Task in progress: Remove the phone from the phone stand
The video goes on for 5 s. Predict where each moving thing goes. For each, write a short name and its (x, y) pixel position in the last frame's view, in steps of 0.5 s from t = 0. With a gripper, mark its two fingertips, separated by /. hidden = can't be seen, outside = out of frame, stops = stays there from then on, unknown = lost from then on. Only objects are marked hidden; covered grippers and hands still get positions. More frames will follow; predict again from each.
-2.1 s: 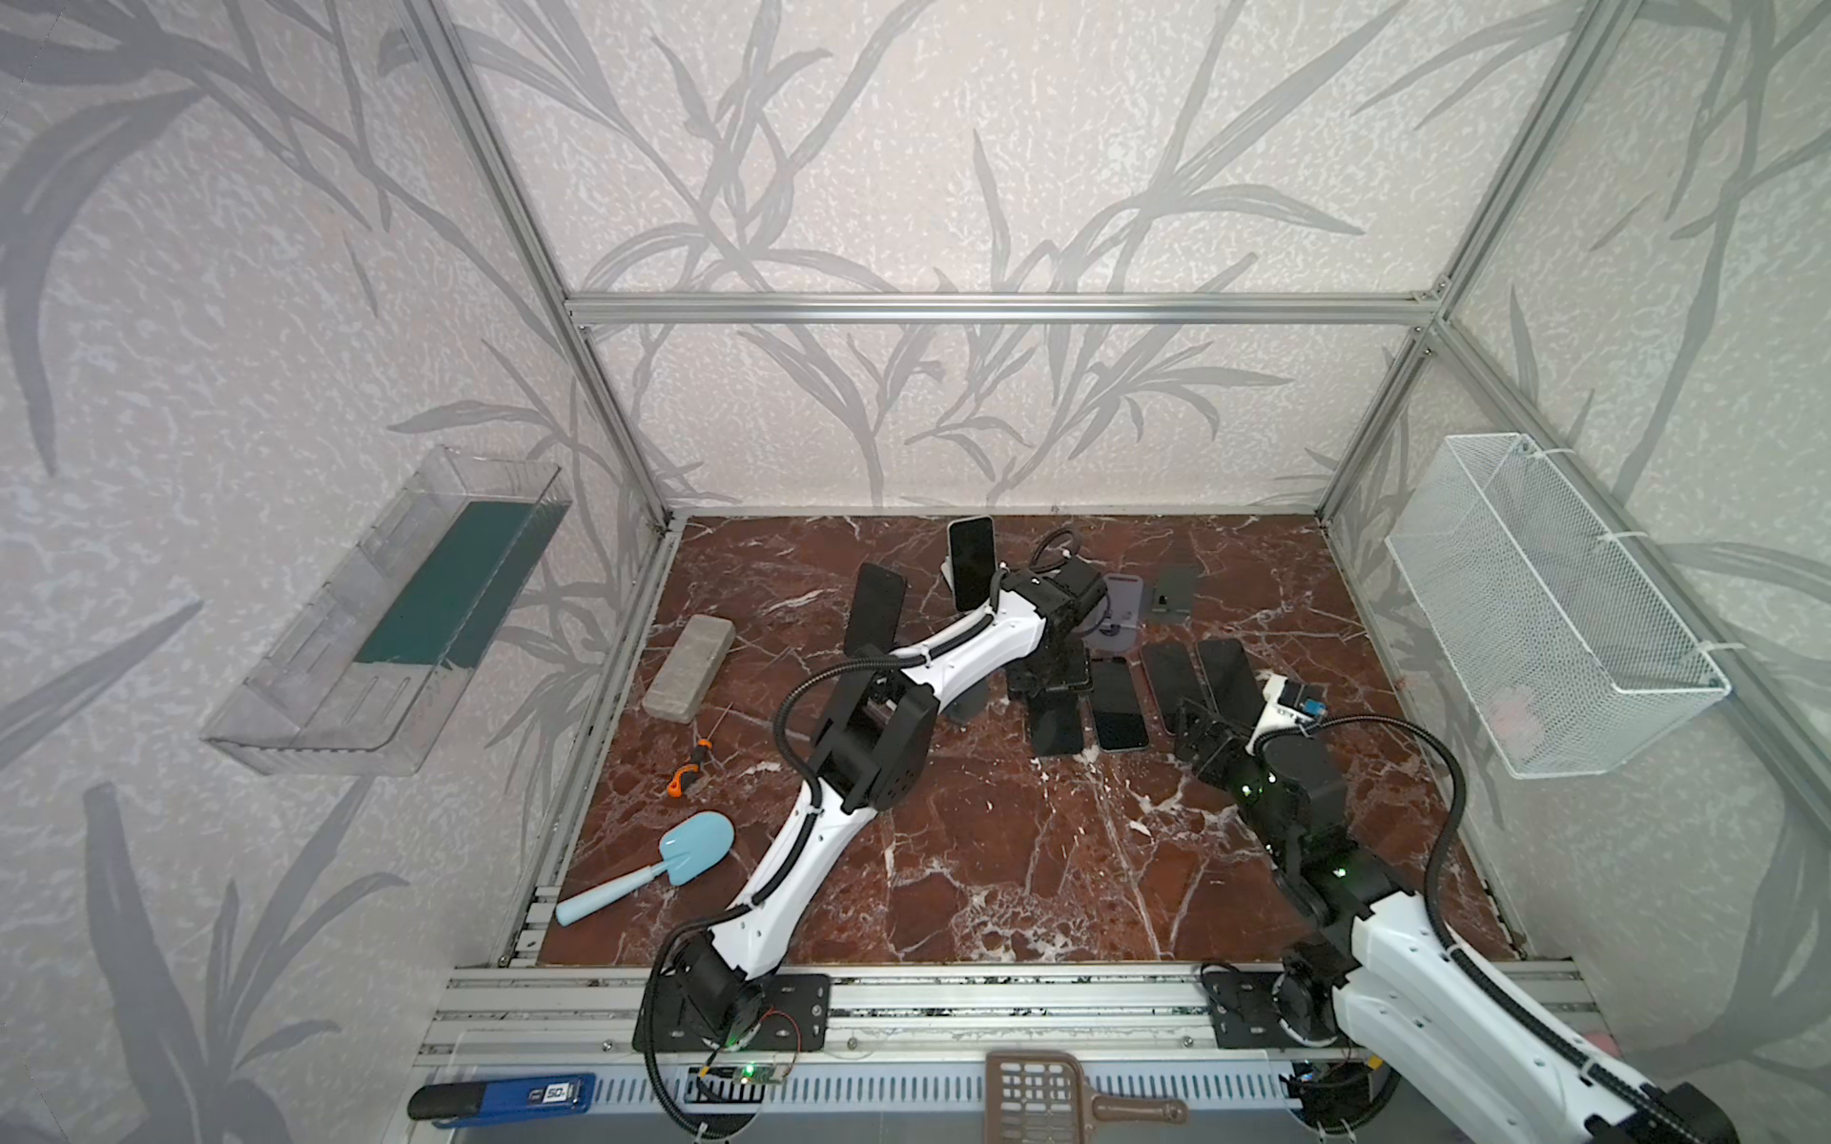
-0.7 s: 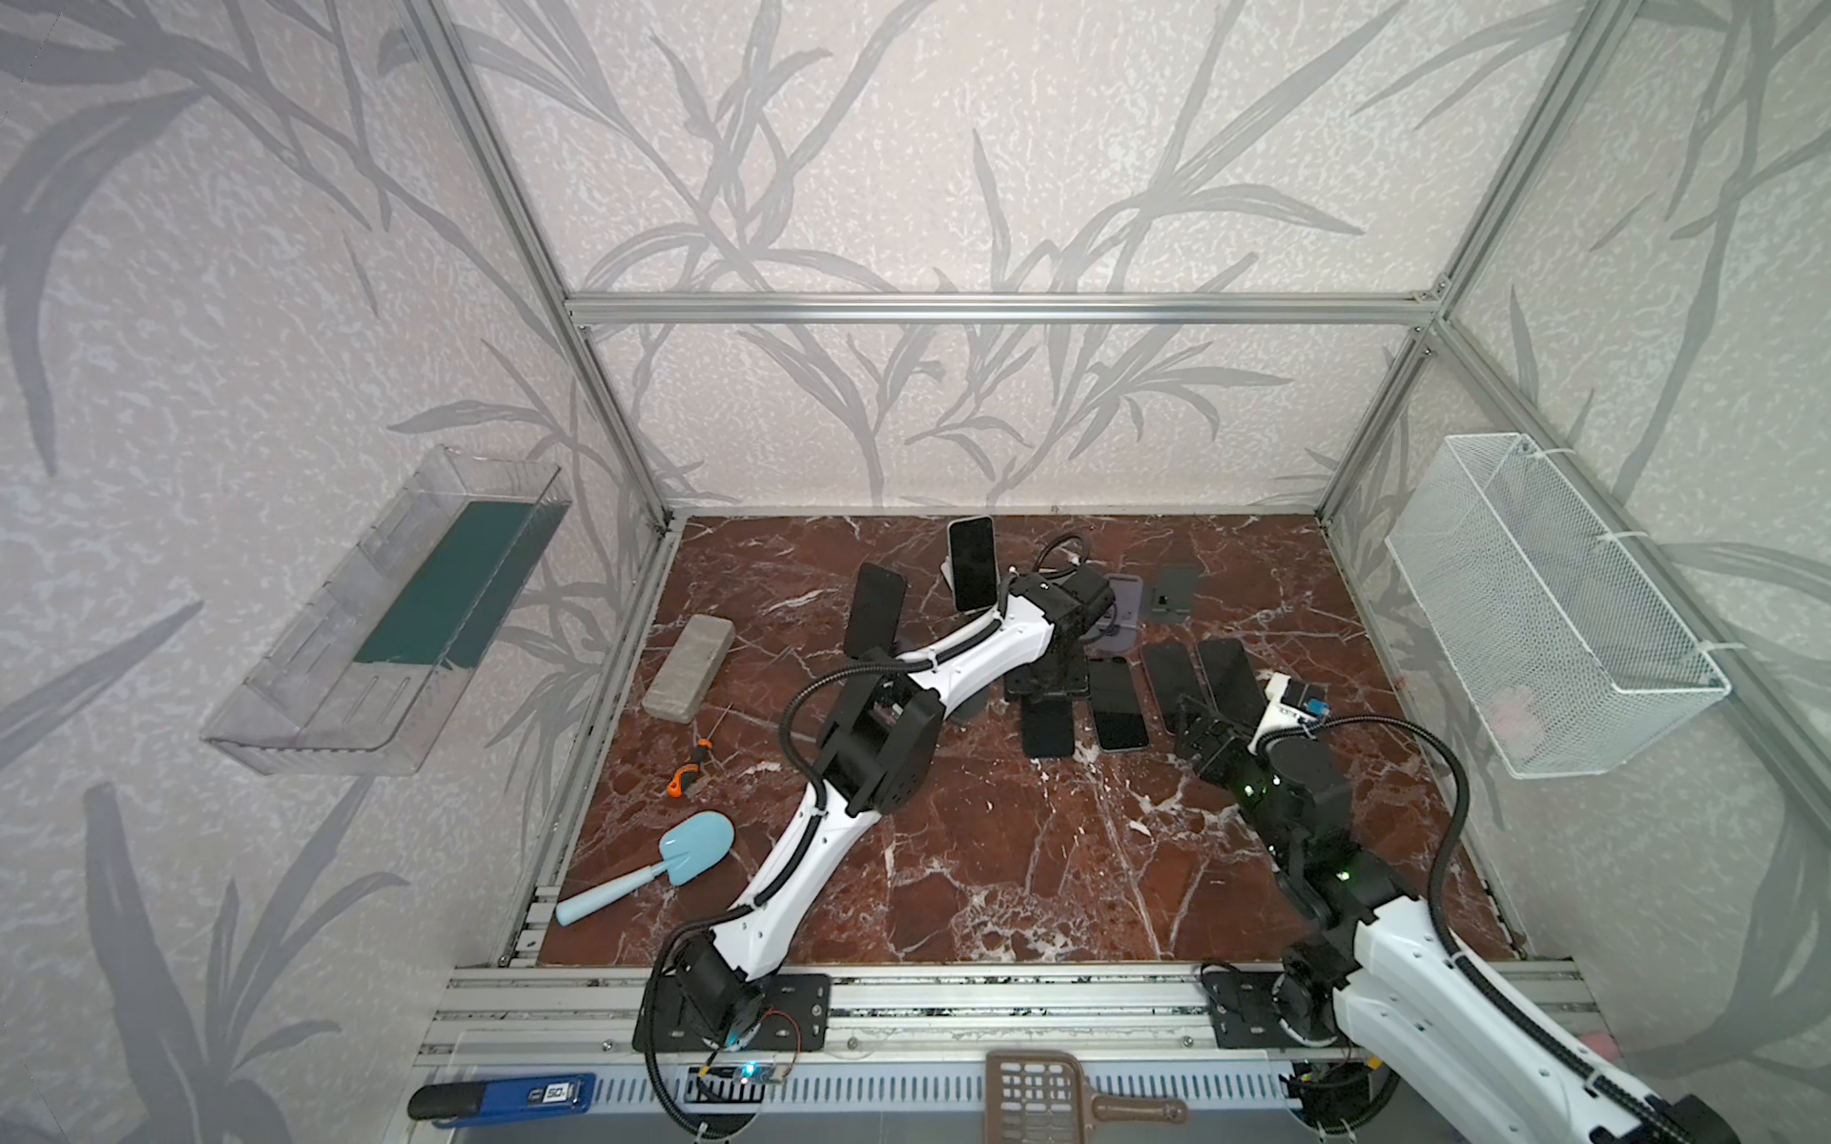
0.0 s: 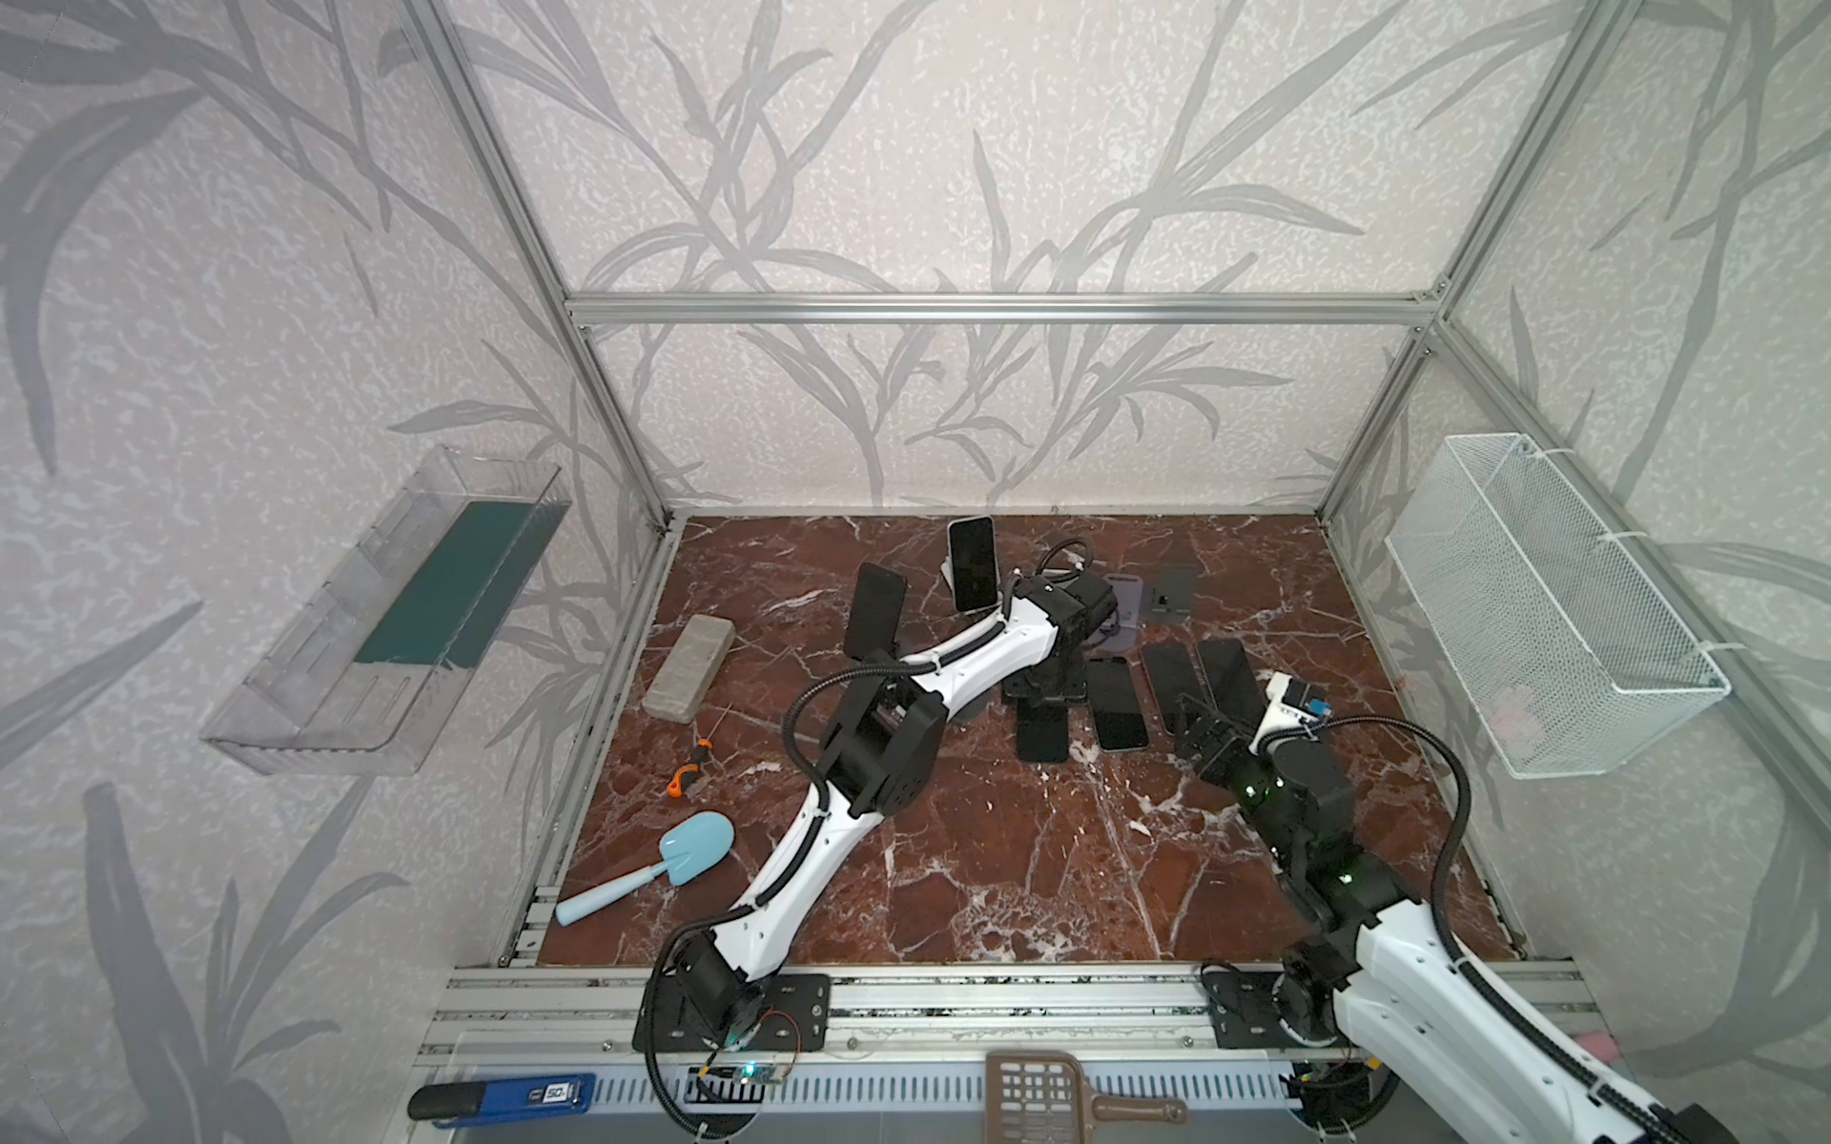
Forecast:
dark grey phone stand: (958, 689) (958, 689) (958, 689) (958, 689) (958, 689) hidden (958, 689) (958, 689) (918, 661) (855, 613) (802, 578)
robot's left gripper: (1023, 709)/(1068, 710) (1023, 710)/(1068, 710) (1020, 710)/(1074, 711) (1018, 707)/(1079, 710) (1017, 650)/(1080, 656) (927, 683)/(993, 708) (928, 652)/(982, 669) (945, 672)/(976, 683) (934, 641)/(969, 656) (813, 560)/(854, 564) (777, 556)/(814, 550)
robot's right gripper: (1180, 694)/(1225, 714) (1175, 696)/(1221, 715) (1171, 698)/(1218, 716) (1169, 699)/(1216, 717) (1166, 698)/(1213, 714) (1145, 709)/(1194, 721) stops

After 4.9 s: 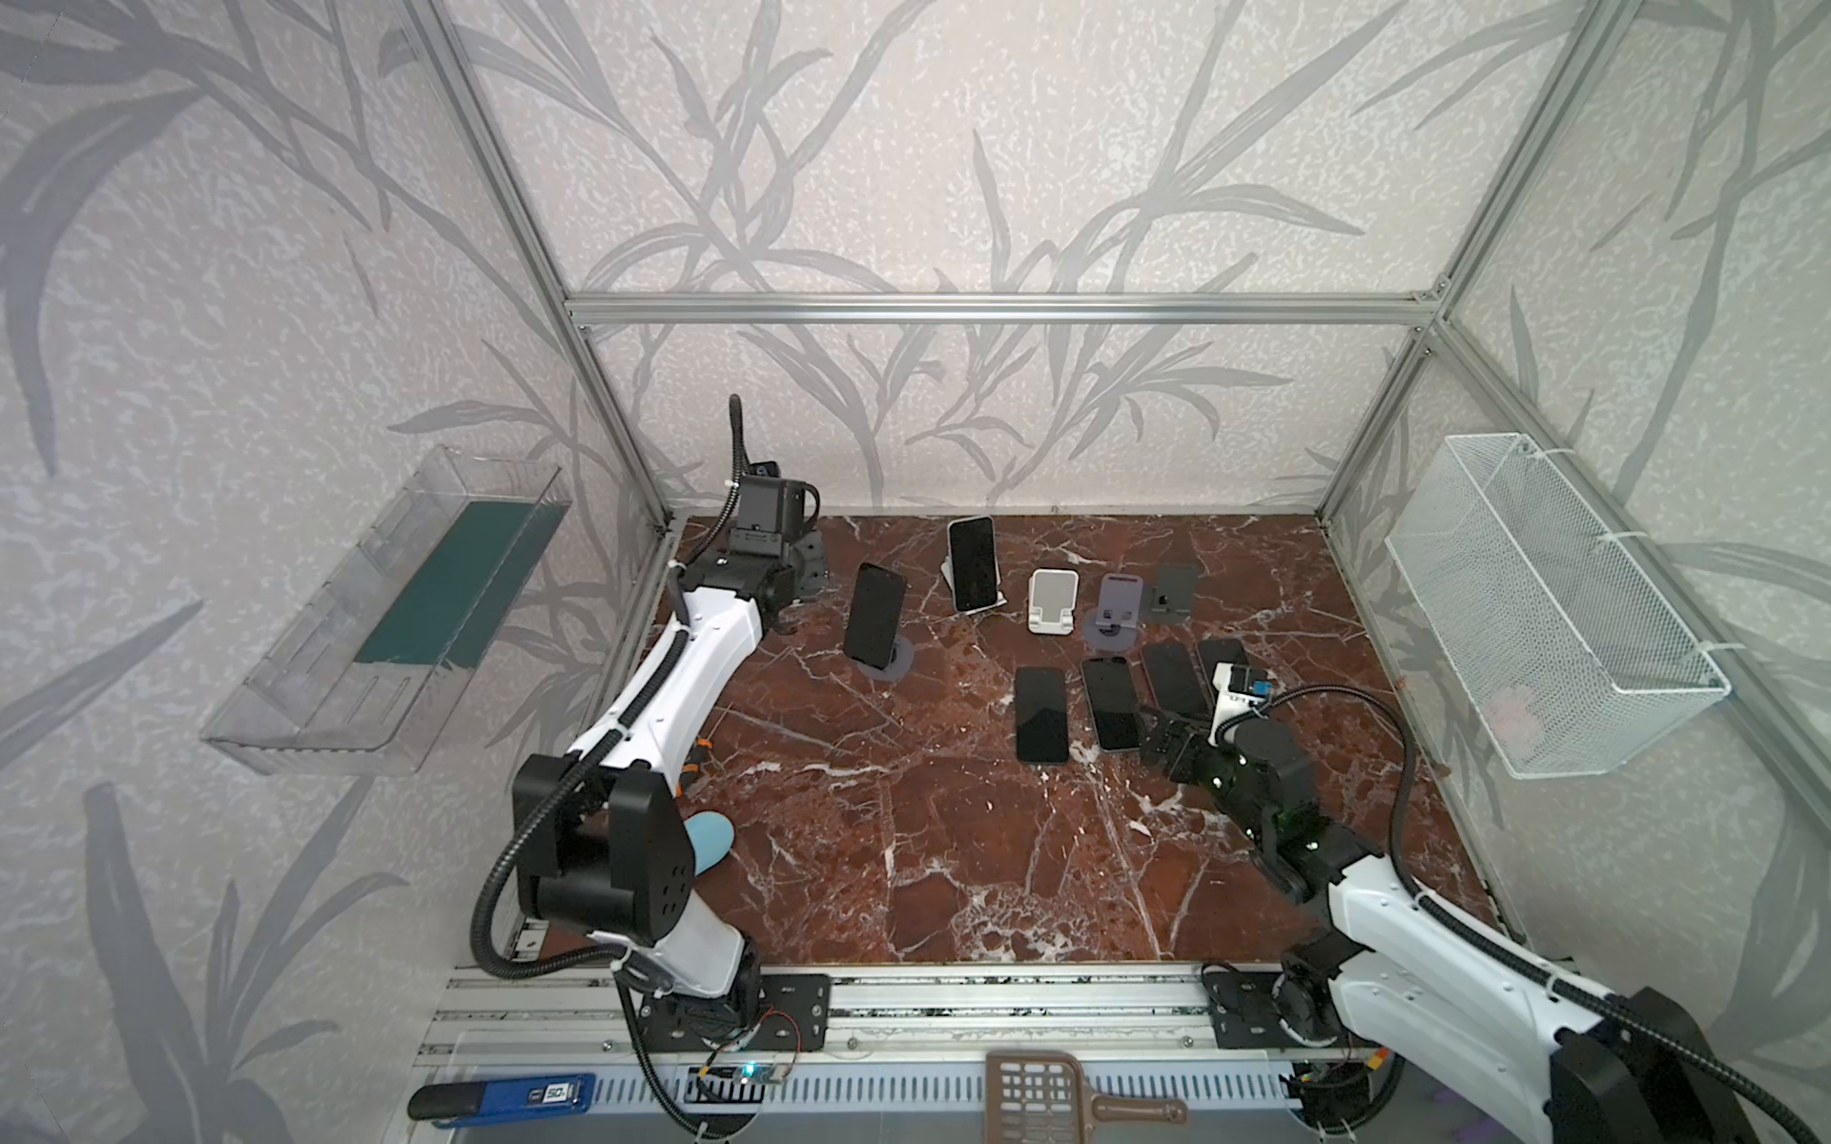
dark grey phone stand: (804, 575) (795, 589) (786, 603) (778, 615) (778, 615) hidden hidden hidden hidden hidden hidden
robot's left gripper: (775, 557)/(813, 552) (762, 572)/(796, 563) (753, 606)/(783, 594) (754, 595)/(799, 580) (747, 570)/(795, 550) (816, 586)/(876, 582) (849, 571)/(905, 586) (858, 586)/(908, 600) stops

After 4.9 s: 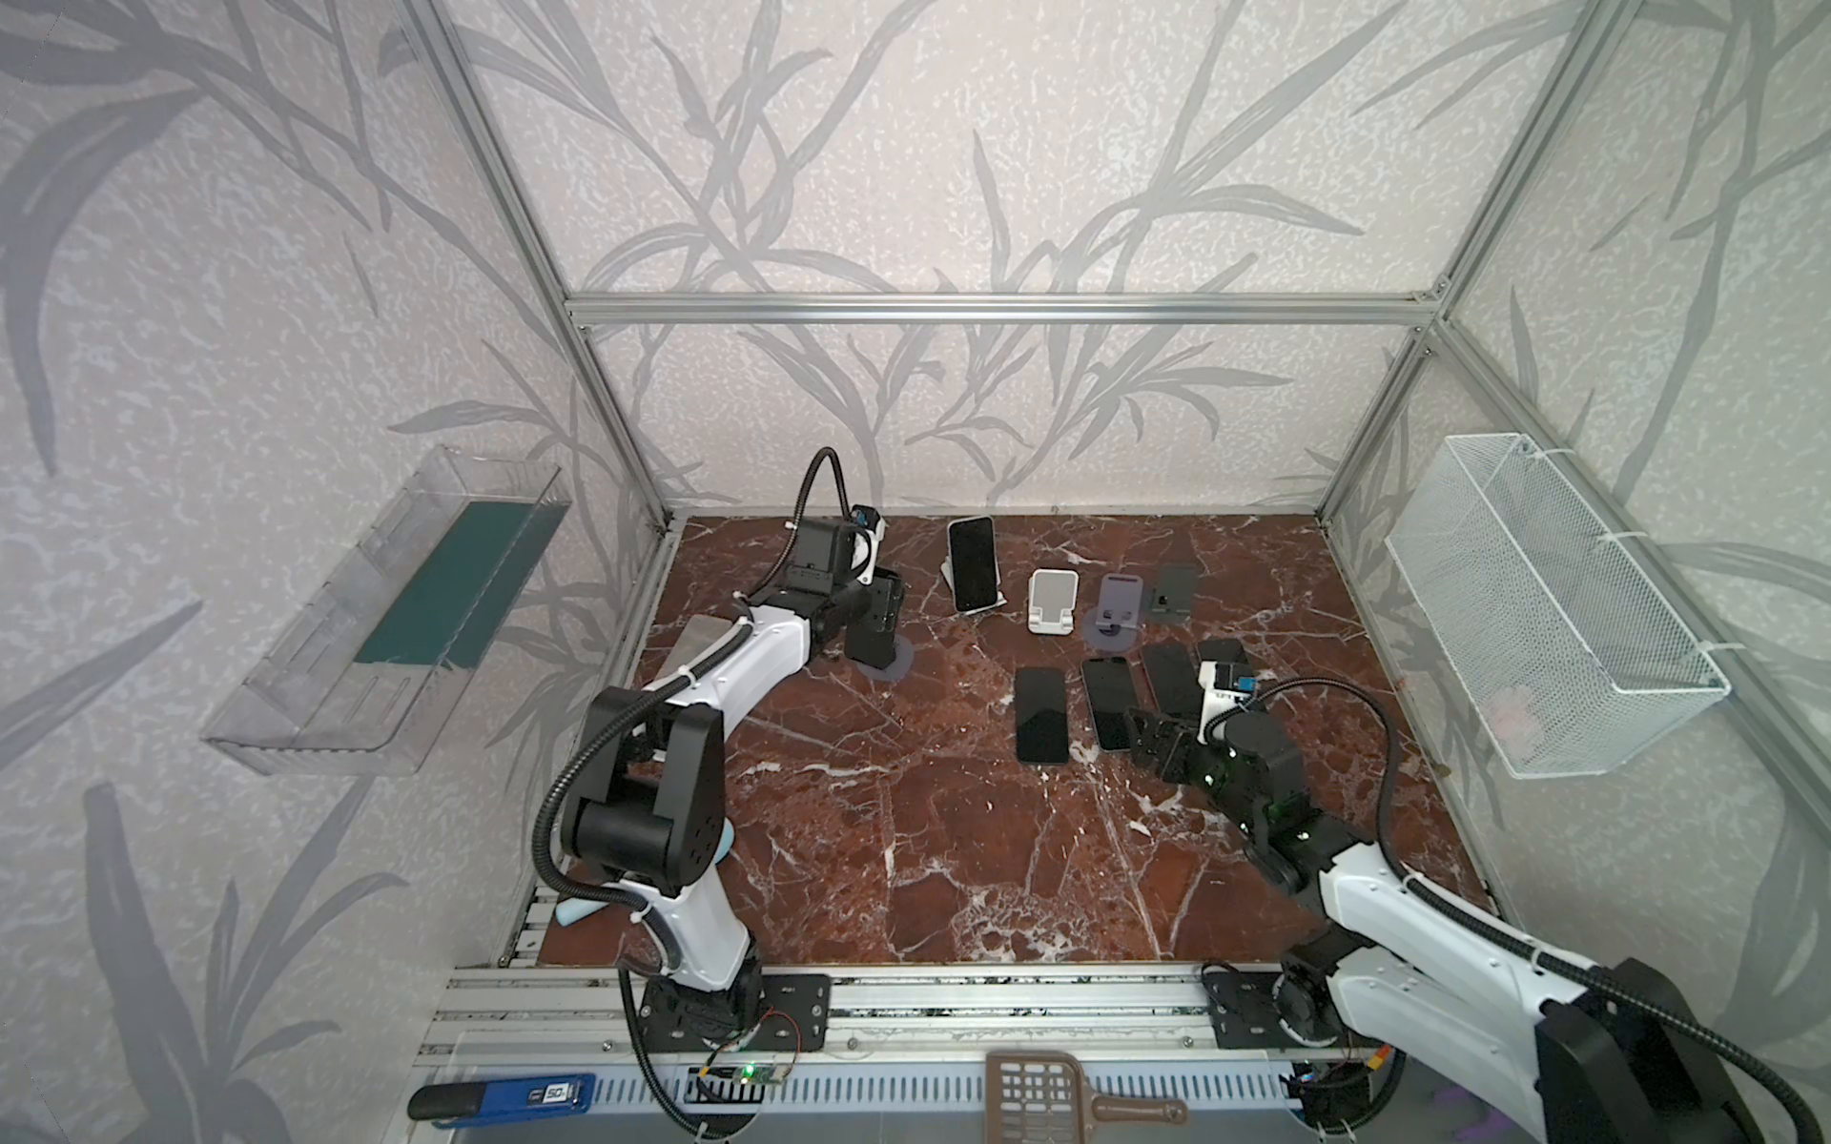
black phone: (873, 615) (867, 605) (904, 638) (947, 676) (969, 708) stops
robot's left gripper: (863, 584)/(904, 594) (850, 568)/(895, 579) (885, 609)/(932, 623) (940, 640)/(985, 653) (967, 671)/(1009, 684) (964, 680)/(1006, 690) (960, 684)/(1002, 688) (964, 691)/(1006, 692) (966, 692)/(1008, 692) (964, 692)/(1020, 691) (974, 636)/(1025, 637)

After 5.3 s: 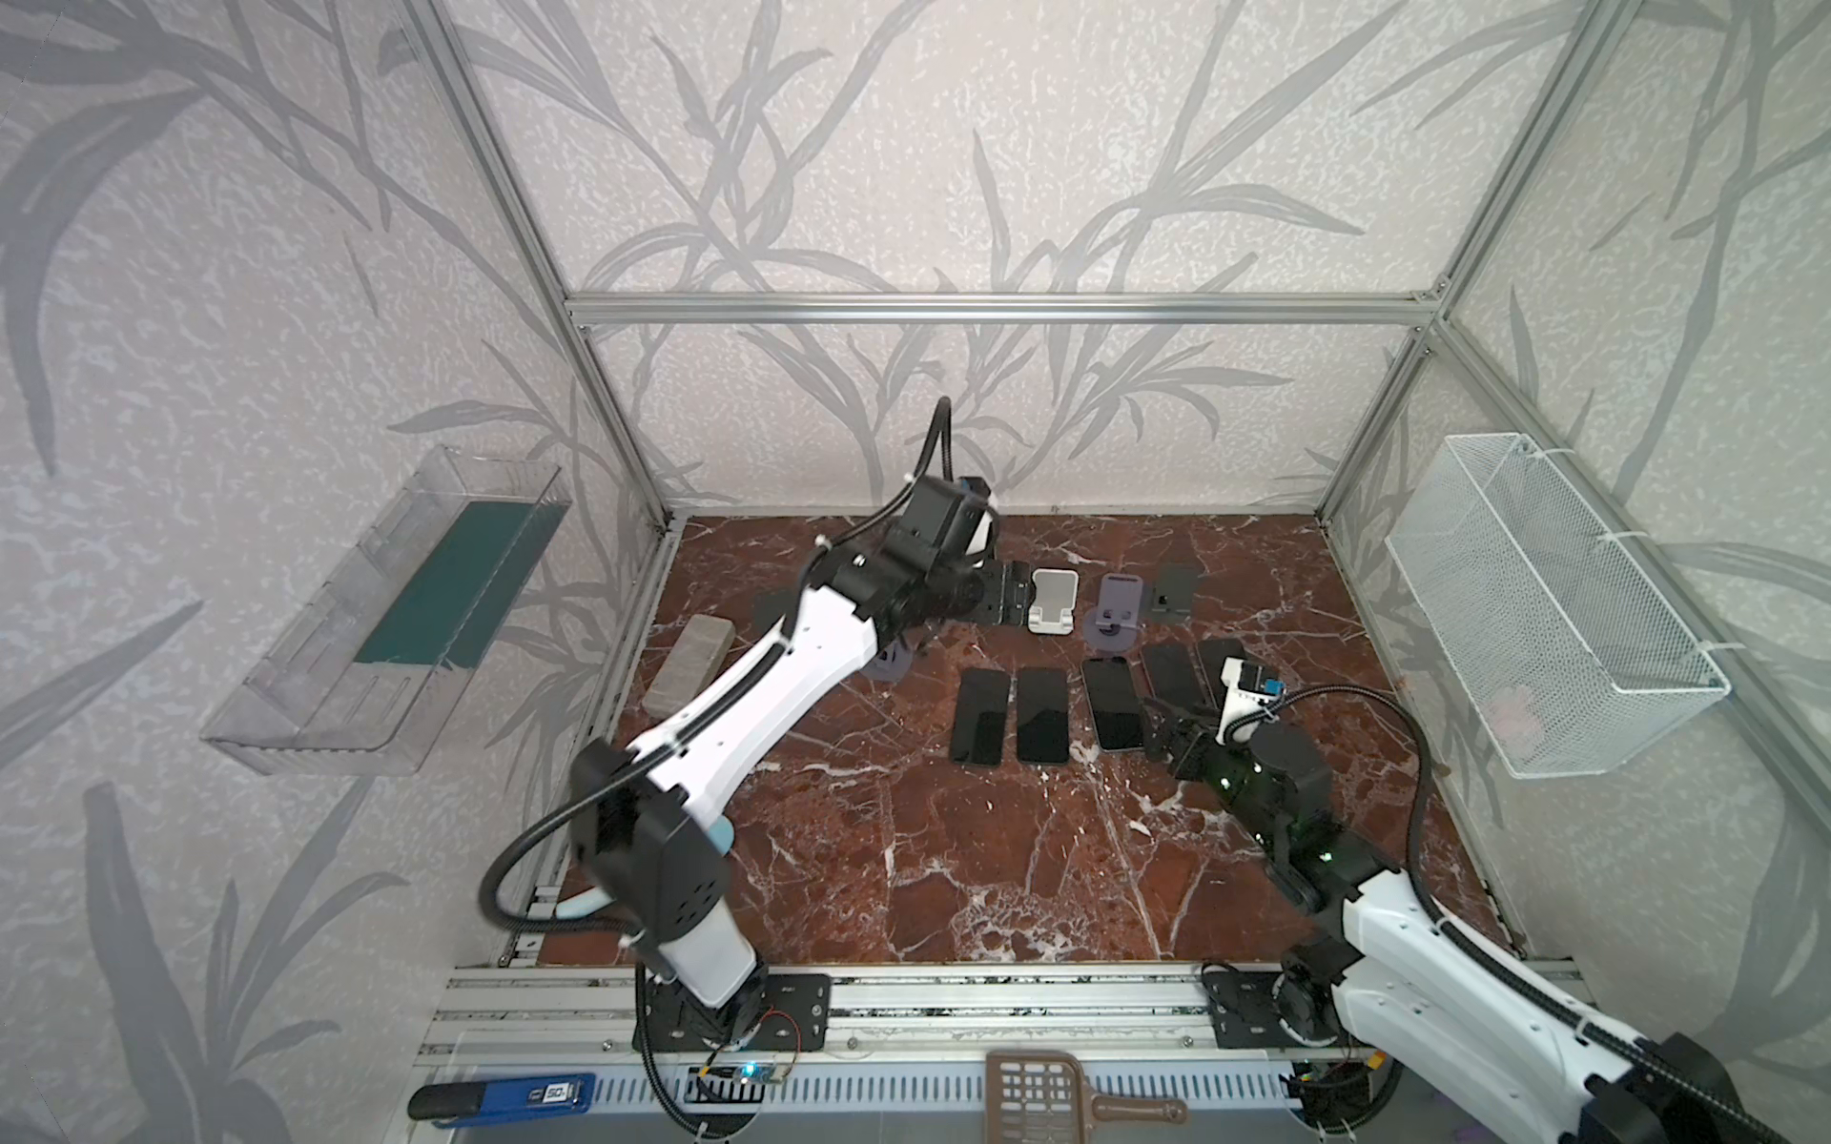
robot's left gripper: (969, 588)/(1032, 594) (915, 650)/(980, 651) (910, 627)/(967, 625) (908, 572)/(977, 559) (944, 532)/(1009, 523) (951, 541)/(1013, 538) (954, 545)/(1011, 545) (945, 549)/(996, 547) (948, 540)/(991, 536) stops

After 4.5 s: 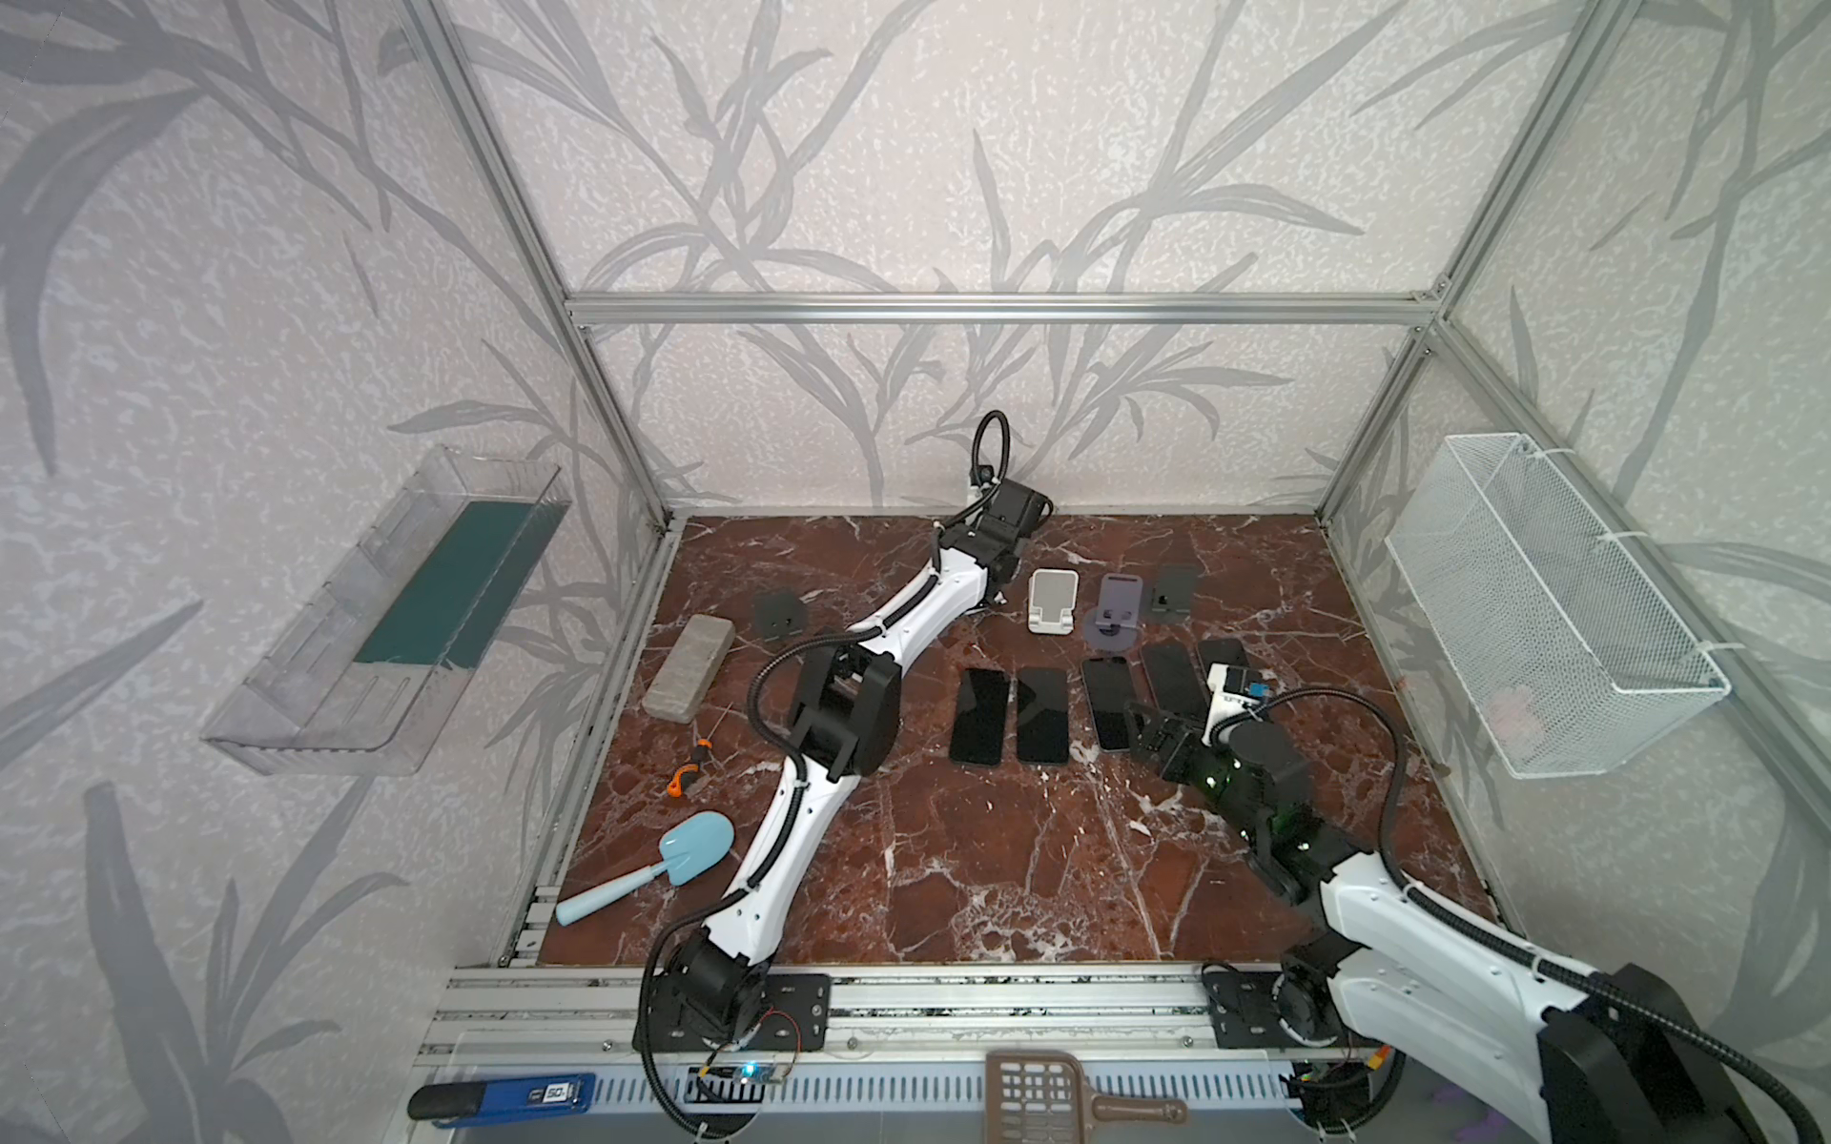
white-edged black phone: (973, 563) (975, 559) (973, 563) (942, 611) (901, 667) (889, 696) (902, 711) (905, 734) (907, 749) stops
robot's left gripper: (951, 539)/(993, 537) (956, 532)/(1000, 533) (959, 529)/(1006, 533) (918, 579)/(968, 590) (883, 631)/(934, 645) (870, 656)/(919, 667) (891, 674)/(936, 685) (895, 707)/(939, 718) (900, 719)/(944, 727) stops

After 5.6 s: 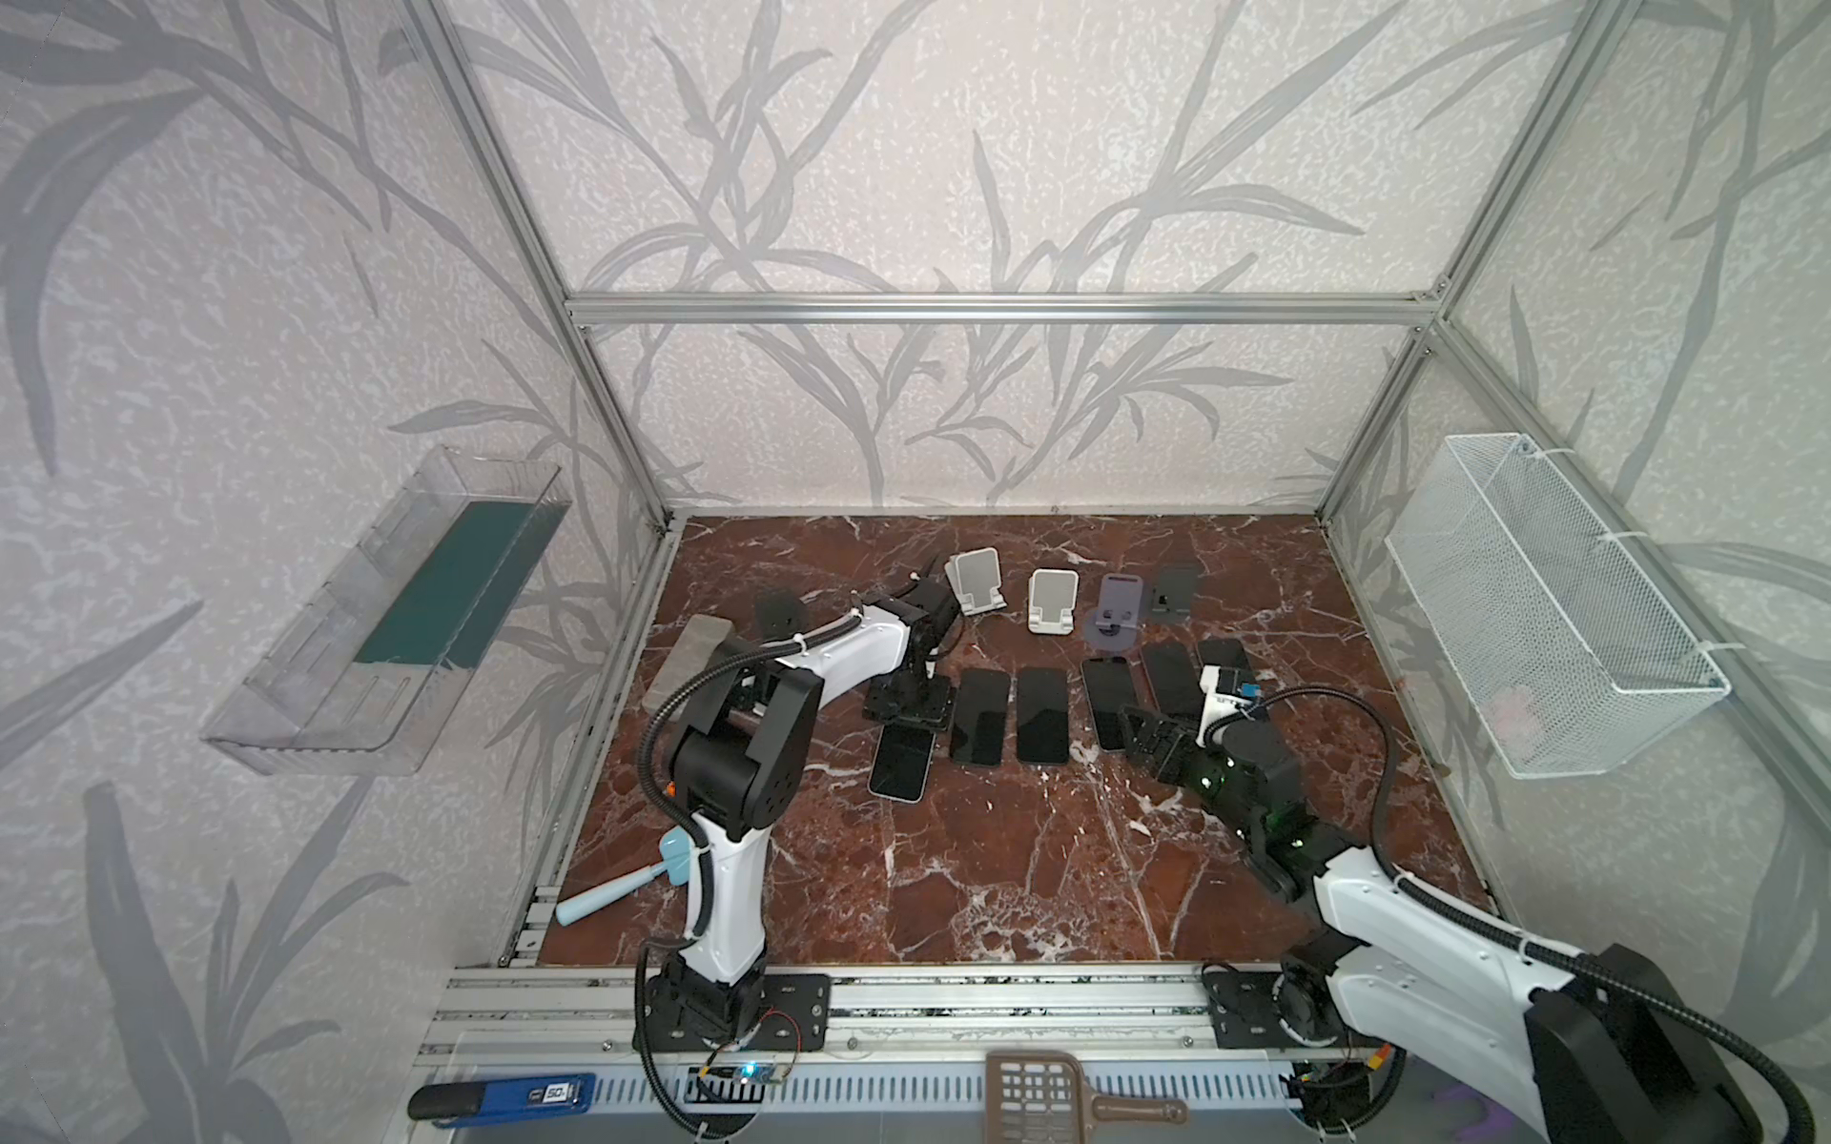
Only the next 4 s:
robot's left gripper: (897, 724)/(942, 731) (899, 725)/(943, 731) (897, 725)/(944, 730) (897, 724)/(946, 730) (898, 724)/(951, 729) (893, 639)/(953, 647) (777, 666)/(857, 667) (713, 694)/(787, 679) (701, 678)/(776, 661)
robot's right gripper: (1121, 705)/(1168, 717) (1120, 707)/(1166, 718) (1120, 707)/(1166, 718) (1119, 706)/(1166, 717) (1118, 707)/(1165, 718) (1119, 705)/(1165, 716) (1137, 682)/(1193, 689) (1147, 639)/(1222, 622) (1183, 652)/(1264, 640)

